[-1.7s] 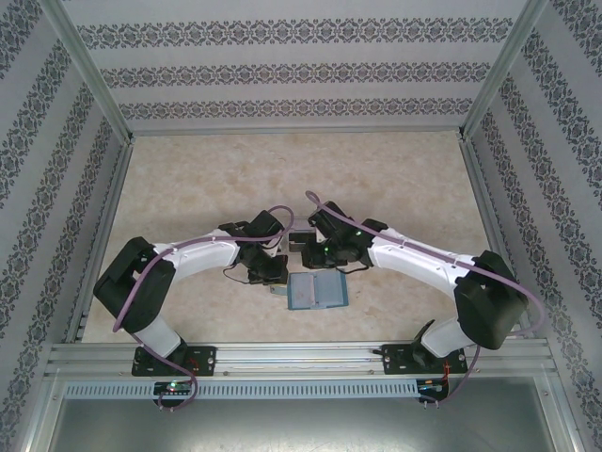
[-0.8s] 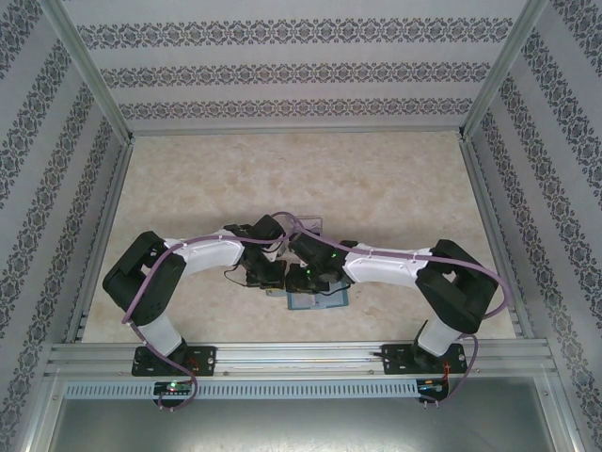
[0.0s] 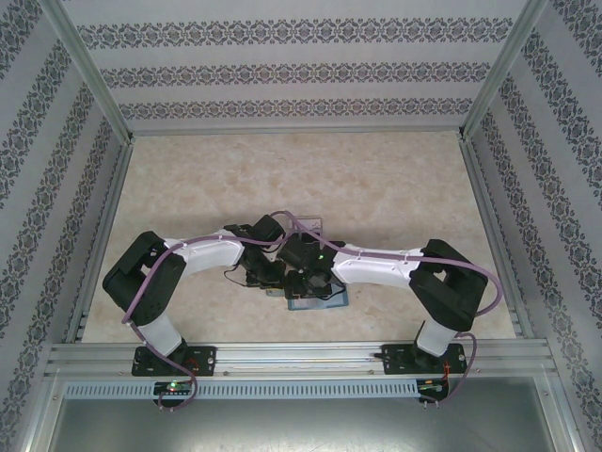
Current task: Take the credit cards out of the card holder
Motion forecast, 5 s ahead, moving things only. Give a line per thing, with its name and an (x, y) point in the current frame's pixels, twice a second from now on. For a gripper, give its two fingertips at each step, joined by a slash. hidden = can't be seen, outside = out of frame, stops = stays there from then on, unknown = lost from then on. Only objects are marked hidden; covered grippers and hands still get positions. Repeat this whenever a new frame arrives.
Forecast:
robot's left gripper: (281, 288)/(282, 288) (281, 288)/(282, 288) (281, 288)/(282, 288) (282, 288)/(282, 288) (282, 288)/(282, 288) (282, 287)/(283, 287) (285, 285)/(286, 285) (289, 283)/(289, 283) (296, 283)/(297, 283) (293, 287)/(294, 287) (292, 288)/(292, 288)
robot's right gripper: (292, 291)/(309, 291) (301, 290)/(323, 285) (315, 288)/(339, 280) (325, 293)/(348, 284) (328, 295)/(352, 289) (325, 295)/(350, 291) (323, 290)/(347, 288) (318, 285)/(337, 284) (304, 280)/(312, 281) (303, 284)/(310, 284) (304, 286)/(311, 286)

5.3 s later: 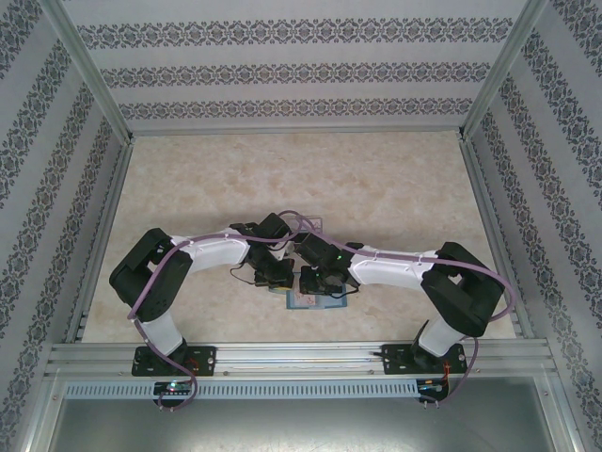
pink patterned credit card: (305, 290) (306, 290) (306, 290) (305, 290) (305, 290) (305, 290) (306, 289) (317, 288) stops
robot's right gripper: (306, 286)/(313, 286) (306, 284)/(314, 285) (307, 285)/(316, 285) (308, 286)/(317, 287) (308, 284)/(316, 286) (310, 285)/(313, 286) (312, 284)/(313, 285) (324, 282)/(325, 283) (328, 279)/(329, 279) (320, 280)/(321, 280) (316, 282)/(320, 283)

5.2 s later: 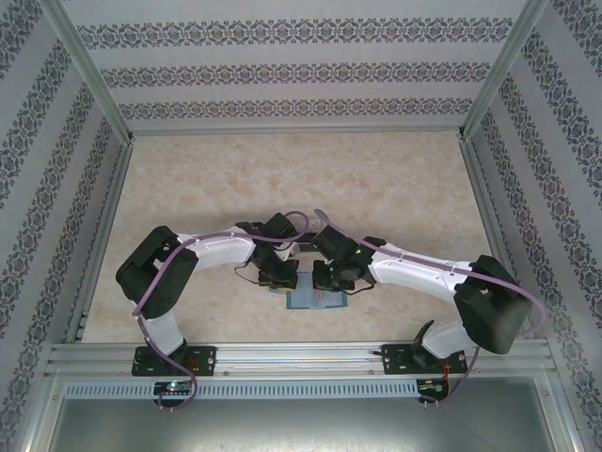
pink patterned credit card: (319, 289) (322, 287) hidden hidden hidden hidden (313, 213) (309, 214) (309, 217) (307, 221) (305, 225)
robot's left gripper: (295, 289)/(295, 289) (290, 286)/(291, 286) (282, 278)/(283, 278) (266, 278)/(266, 278) (258, 285)/(259, 285) (257, 285)/(258, 285) (255, 283)/(256, 283) (253, 282)/(254, 282) (252, 282)/(253, 281) (252, 282)/(253, 282) (247, 280)/(253, 279)
robot's right gripper: (317, 283)/(320, 283) (322, 282)/(323, 282) (323, 268)/(324, 268) (331, 266)/(331, 265) (328, 255)/(328, 254) (315, 229)/(315, 228) (308, 214)/(308, 213) (307, 215)/(307, 215) (309, 219)/(309, 219) (309, 222)/(309, 218) (312, 226)/(313, 215)

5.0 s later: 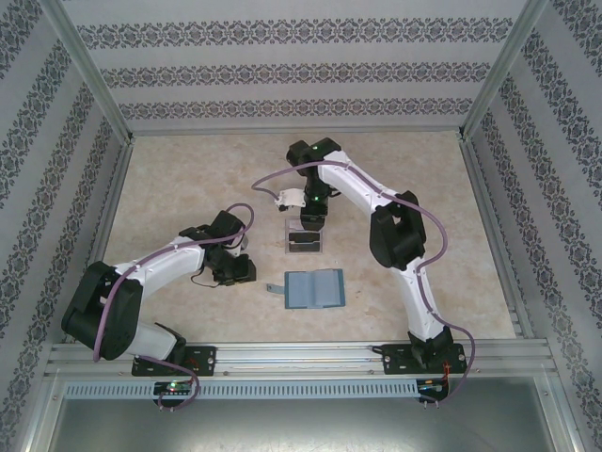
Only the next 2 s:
robot's left gripper: (247, 280)/(254, 279) (235, 275)/(264, 270) (227, 257)/(258, 255) (183, 225)/(218, 226) (171, 223)/(204, 221)
robot's right gripper: (313, 227)/(313, 215) (319, 240)/(321, 212) (334, 241)/(346, 212) (369, 228)/(399, 215) (402, 206)/(435, 208)

